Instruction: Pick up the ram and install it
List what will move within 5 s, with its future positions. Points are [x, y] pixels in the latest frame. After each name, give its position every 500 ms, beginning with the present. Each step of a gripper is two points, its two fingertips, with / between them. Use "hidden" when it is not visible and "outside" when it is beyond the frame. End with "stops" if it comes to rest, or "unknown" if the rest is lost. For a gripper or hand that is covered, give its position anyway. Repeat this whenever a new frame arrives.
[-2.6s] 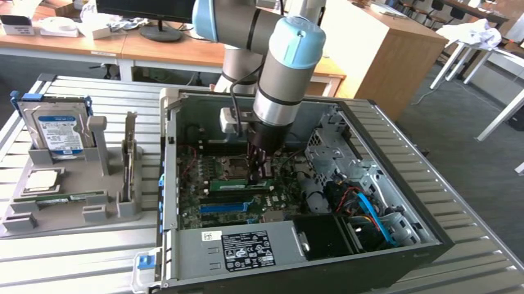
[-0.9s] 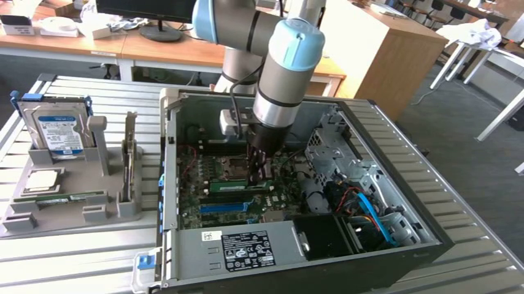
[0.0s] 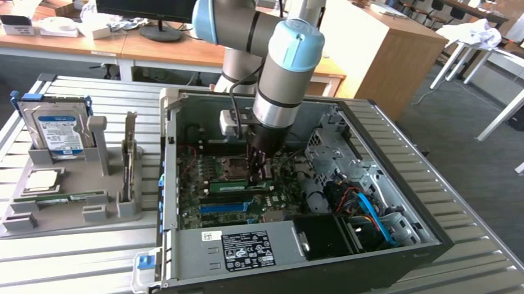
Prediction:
gripper: [249, 185]/[250, 186] [249, 183]/[250, 188] [249, 181]/[251, 186] [251, 174]/[253, 180] [253, 167]/[255, 173] [256, 159]/[257, 165] [258, 152]/[260, 157] [260, 146]/[262, 151] [261, 141]/[263, 147] stops

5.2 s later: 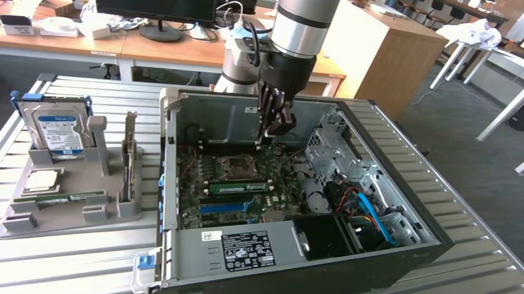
gripper: [262, 139]/[264, 144] [262, 139]/[264, 144] [262, 139]/[264, 144] [262, 140]/[263, 142] [263, 141]/[263, 141] [263, 141]/[263, 141] [263, 141]/[263, 141] [266, 141]/[266, 141] [276, 142]/[276, 142] [281, 142]/[281, 142] [283, 142]/[283, 142]

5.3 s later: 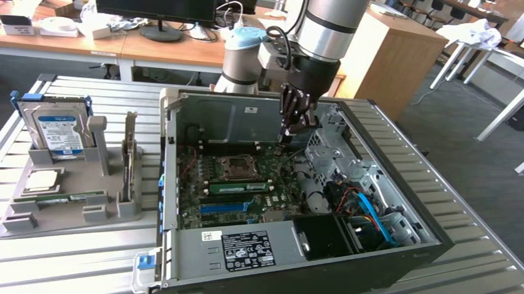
gripper: [283, 142]/[283, 142] [283, 142]/[283, 143] [283, 144]/[283, 144] [282, 146]/[282, 146] [281, 148]/[281, 148] [280, 150]/[281, 150] [280, 152]/[280, 152] [279, 153]/[279, 153] stops

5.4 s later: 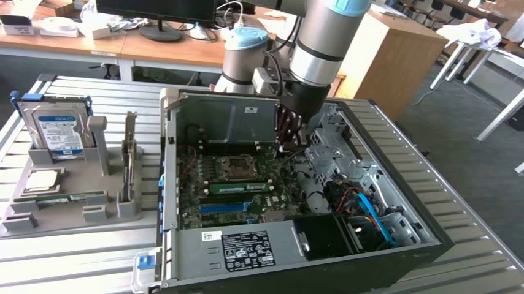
gripper: [278, 157]/[278, 157] [277, 159]/[277, 159] [277, 160]/[277, 160] [276, 161]/[276, 162] [276, 163]/[276, 163] [275, 165]/[275, 165] [275, 166]/[275, 166] [274, 168]/[274, 168] [273, 170]/[273, 170] stops

